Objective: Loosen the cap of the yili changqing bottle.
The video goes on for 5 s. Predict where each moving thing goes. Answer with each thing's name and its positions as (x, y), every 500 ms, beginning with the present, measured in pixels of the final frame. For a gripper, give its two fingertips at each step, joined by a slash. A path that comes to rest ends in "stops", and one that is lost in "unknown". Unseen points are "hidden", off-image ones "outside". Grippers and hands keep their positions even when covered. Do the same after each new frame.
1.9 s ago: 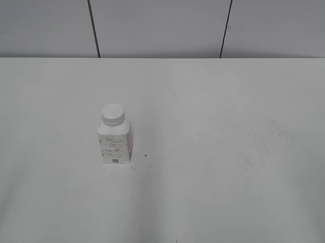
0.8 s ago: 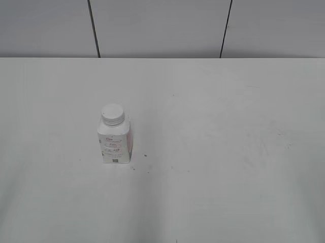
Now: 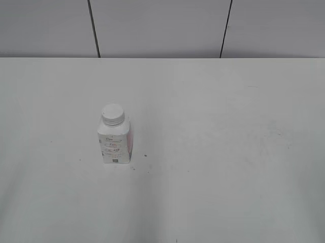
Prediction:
robot's left gripper: outside outside outside outside outside outside outside/(10, 34) (6, 64)/(29, 66) (30, 85)/(51, 89) (35, 98)/(48, 104) (80, 115)/(85, 133)

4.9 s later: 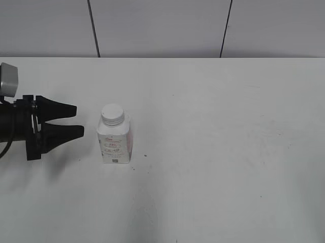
white Yili Changqing bottle: (115, 139) (115, 139) (116, 138) (116, 139) (117, 141) (125, 147) (141, 156) (151, 159) stops
white bottle cap: (113, 113) (113, 113) (113, 113) (114, 113) (115, 114) (123, 120) (140, 131) (151, 134) stops
robot's left gripper: (78, 114)/(83, 129) (97, 127)/(102, 146) (104, 126)/(109, 145) (119, 129)/(123, 149) (121, 134)/(123, 147) (127, 139)/(128, 153) (144, 149)/(144, 164) (154, 153)/(155, 169) stops
robot's right gripper: outside outside outside outside outside outside outside outside outside (251, 110)/(270, 94) (190, 98)/(211, 86)

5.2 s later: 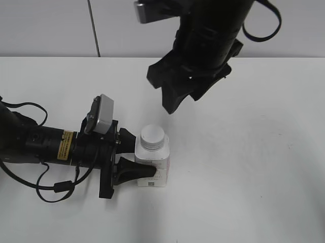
white bottle cap: (152, 136) (152, 136) (152, 136) (152, 136) (152, 136) (152, 136) (152, 136) (153, 136) (153, 136) (149, 124) (160, 104)
robot's right gripper: (172, 107)/(193, 96) (149, 129)/(172, 118) (133, 122)/(156, 112) (138, 128)/(160, 118) (139, 134)/(163, 123) (140, 140)/(165, 128) (139, 140)/(164, 128) (142, 139)/(161, 130) (150, 143)/(152, 126) (150, 136)/(143, 119) (160, 107)/(161, 89)

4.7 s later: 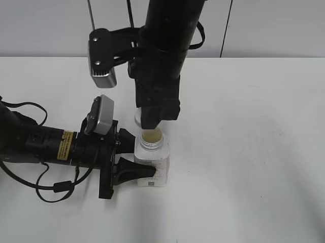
white bottle cap: (147, 117) (168, 96) (203, 81) (235, 86) (241, 115) (234, 142) stops
robot's left gripper: (155, 155)/(156, 171) (155, 155)/(156, 172) (155, 155)/(156, 172) (155, 155)/(156, 172) (155, 155)/(156, 172) (155, 155)/(156, 172) (154, 154)/(155, 175) (133, 147)/(134, 171) (101, 119)/(108, 138) (34, 74)/(58, 82) (3, 71)/(31, 77)
robot's right gripper: (149, 126)/(142, 109) (164, 98)/(175, 83) (182, 85)/(198, 77) (237, 83)/(255, 79) (230, 122)/(246, 119) (225, 142)/(242, 138) (221, 143)/(244, 138) (213, 133)/(236, 128) (209, 103)/(231, 98) (221, 82)/(243, 74) (227, 66)/(250, 57)

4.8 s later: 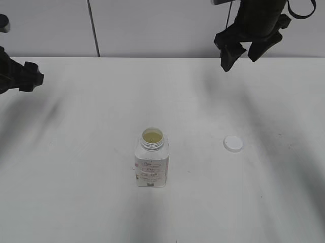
robot's left gripper: (11, 70)/(38, 76) outside/(11, 107) outside/(10, 89) outside outside outside outside outside stops
robot's right gripper: (227, 70)/(250, 61) (226, 57)/(250, 48) (257, 44)/(283, 38) (297, 10)/outside outside outside outside outside outside stops

